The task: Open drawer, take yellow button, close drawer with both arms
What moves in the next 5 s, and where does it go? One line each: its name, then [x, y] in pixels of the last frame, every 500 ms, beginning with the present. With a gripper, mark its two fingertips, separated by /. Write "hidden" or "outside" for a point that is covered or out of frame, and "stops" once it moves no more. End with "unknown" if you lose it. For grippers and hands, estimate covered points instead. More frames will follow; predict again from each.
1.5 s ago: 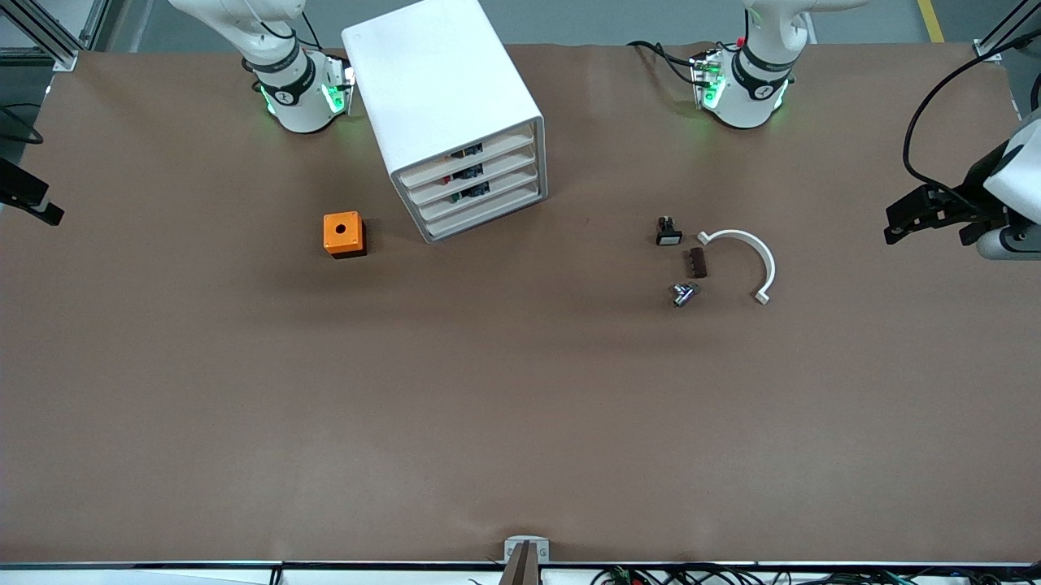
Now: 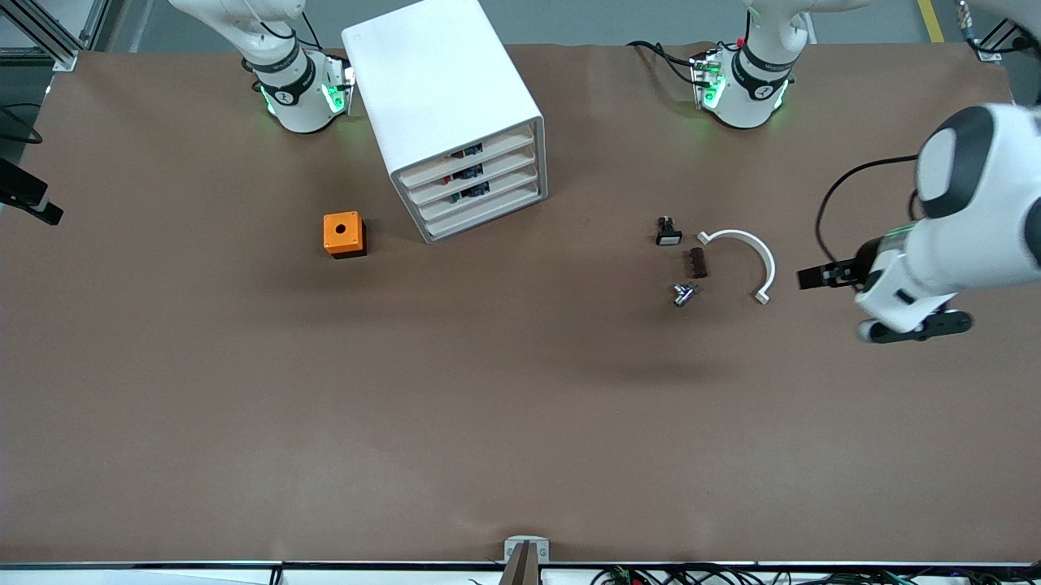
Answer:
white drawer: [444, 104] [444, 104] [444, 104] [444, 104] [444, 104] [444, 104] [444, 104] [444, 104] [444, 104] [445, 107] [461, 138]
yellow button with black and blue body: [462, 153] [462, 153] [462, 153] [462, 153] [462, 153] [462, 153] [462, 153] [462, 153] [462, 153] [463, 154] [476, 174]
robot's left gripper: [803, 280]/[858, 271] [726, 270]/[769, 243] [666, 277]/[688, 228] [608, 248]/[620, 203] [574, 227]/[581, 189] [532, 192]/[539, 155] [516, 171]/[520, 151] [506, 156]/[509, 137] [500, 138]/[501, 128] [502, 137]/[502, 132] [517, 164]/[518, 159]
robot's right gripper: outside/[56, 218] outside/[55, 217] outside/[56, 202] outside/[49, 214] [12, 215]/[83, 212] [9, 196]/[77, 202] [11, 187]/[78, 194] [12, 187]/[82, 194] stops

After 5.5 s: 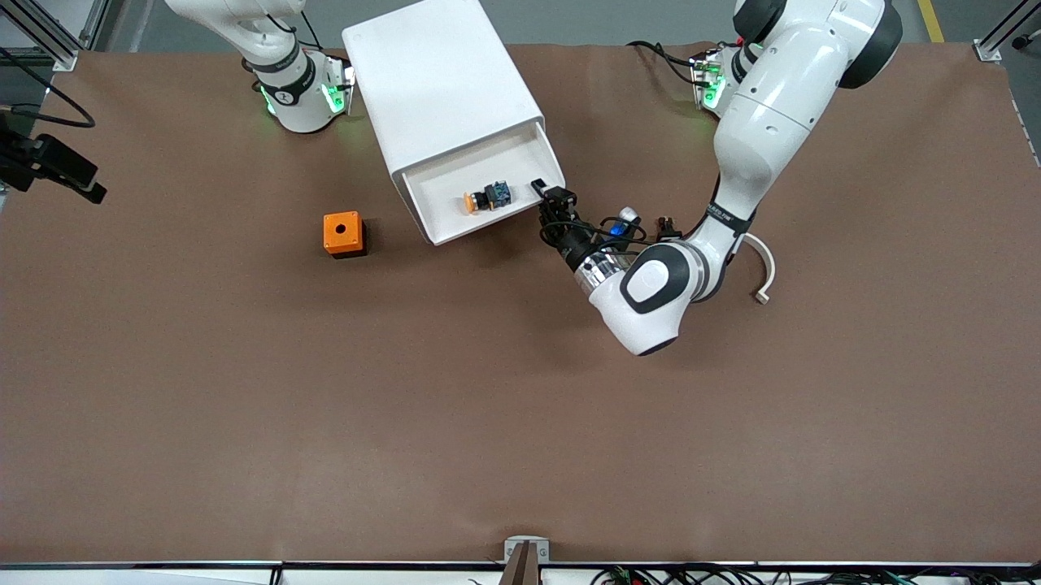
yellow button with black and blue body: [486, 198] [485, 198] [485, 198] [485, 198] [485, 198] [485, 198] [485, 198] [487, 200] [489, 203] [470, 206] [405, 230]
robot's left gripper: [532, 187]/[533, 180] [532, 214]/[545, 184] [560, 267]/[587, 225] [584, 300]/[619, 265] [605, 330]/[644, 302] [602, 342]/[645, 318] [589, 337]/[634, 316] [574, 328]/[617, 304] [568, 324]/[612, 300] [553, 313]/[598, 290] [525, 280]/[572, 262]
robot's right gripper: [31, 185]/[99, 197] [120, 180]/[177, 203] [234, 165]/[281, 200] [331, 163]/[366, 204] [414, 167]/[441, 207] [459, 172]/[484, 211] [471, 176]/[496, 215] [481, 181]/[502, 214] [488, 192]/[499, 209] [483, 188]/[496, 204] [405, 219]/[423, 234]

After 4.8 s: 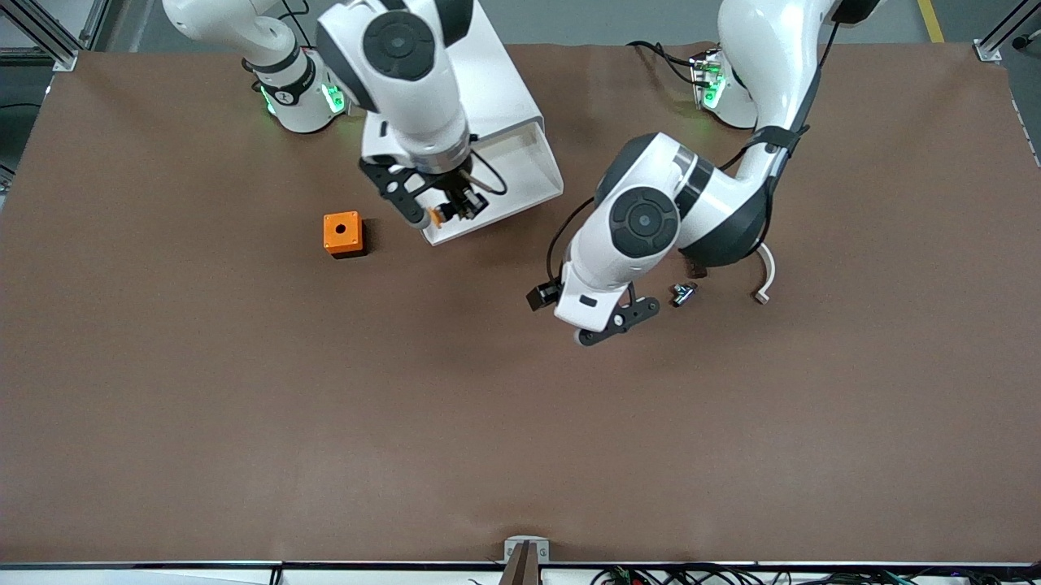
white drawer: [472, 161] [472, 161] [472, 161] [472, 161] [464, 144] [455, 126] [448, 112] [446, 108] stops
yellow button with black and blue body: [452, 210] [358, 250] [264, 291] [169, 332] [170, 349] [178, 363] [184, 373] stops
robot's left gripper: [542, 300]/[587, 278] [509, 262]/[556, 246] [502, 247]/[548, 232] [494, 231]/[539, 216] [479, 218]/[523, 199] [463, 202]/[504, 180] [453, 187]/[494, 165] [453, 184]/[493, 162] [456, 195]/[497, 171] [539, 221]/[589, 203] [689, 209]/[744, 204]
robot's right gripper: [452, 198]/[468, 214] [343, 244]/[362, 257] [237, 281]/[259, 290] [165, 318]/[186, 321] [149, 348]/[170, 347] [168, 363]/[188, 362] [176, 365]/[195, 364] [166, 367]/[202, 365] [132, 364]/[181, 359] [120, 352]/[175, 344] [79, 295]/[142, 292]

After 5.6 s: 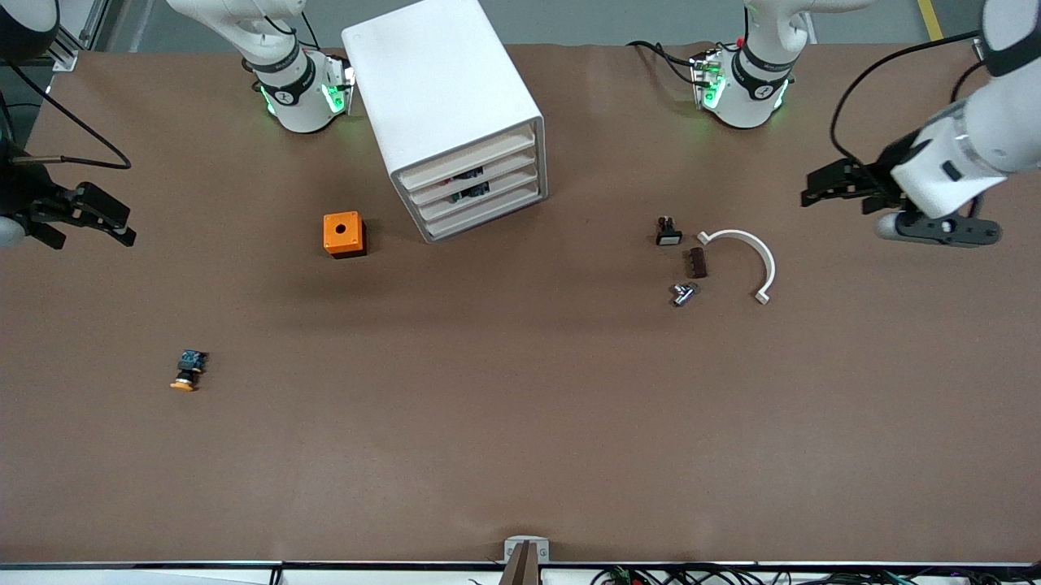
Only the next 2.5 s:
robot's left gripper: [803, 201]/[858, 207] [862, 201]/[922, 205] [892, 206]/[955, 209] stops
robot's right gripper: [64, 243]/[129, 241] [50, 242]/[116, 241] [52, 240]/[118, 238] [47, 240]/[115, 239] [40, 240]/[109, 239] [38, 240]/[106, 240]

